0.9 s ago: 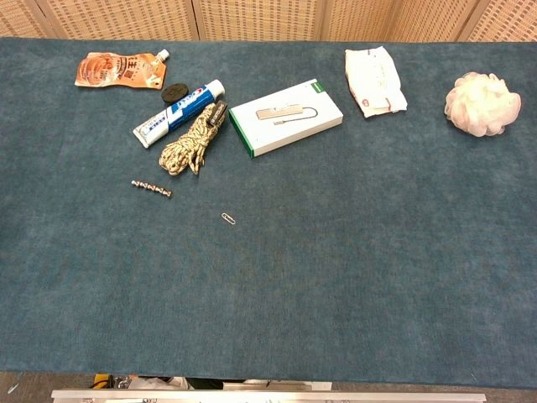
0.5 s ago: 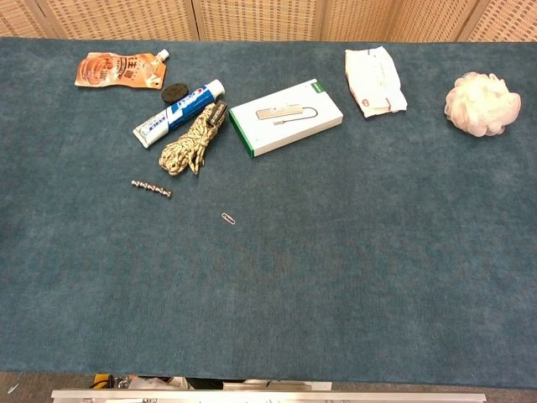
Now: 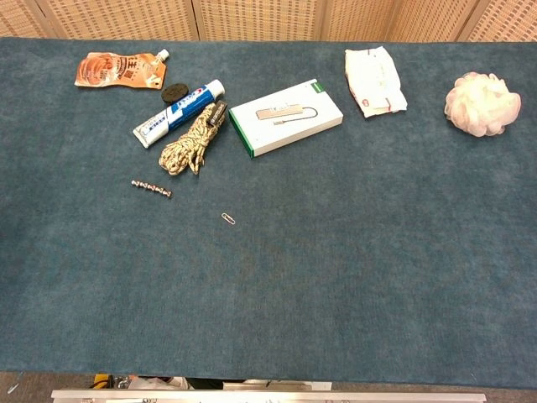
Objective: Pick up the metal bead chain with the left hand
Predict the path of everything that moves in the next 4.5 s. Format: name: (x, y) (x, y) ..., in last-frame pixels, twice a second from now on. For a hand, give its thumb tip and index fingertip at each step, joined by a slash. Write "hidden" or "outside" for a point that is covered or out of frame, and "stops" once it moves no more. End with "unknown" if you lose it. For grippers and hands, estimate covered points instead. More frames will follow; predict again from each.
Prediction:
metal bead chain: (152, 188) (152, 188) (152, 188) (152, 188) (152, 188) (152, 188) (152, 189) (151, 188) (150, 183) (147, 174)
left robot hand: outside (51, 179)/(74, 151) (92, 183)/(109, 162) (123, 187)/(136, 170) (136, 189)/(146, 175) (138, 189)/(144, 179) (138, 191)/(142, 181) (140, 192)/(141, 182) (139, 187)/(138, 177) (136, 175)/(133, 167)

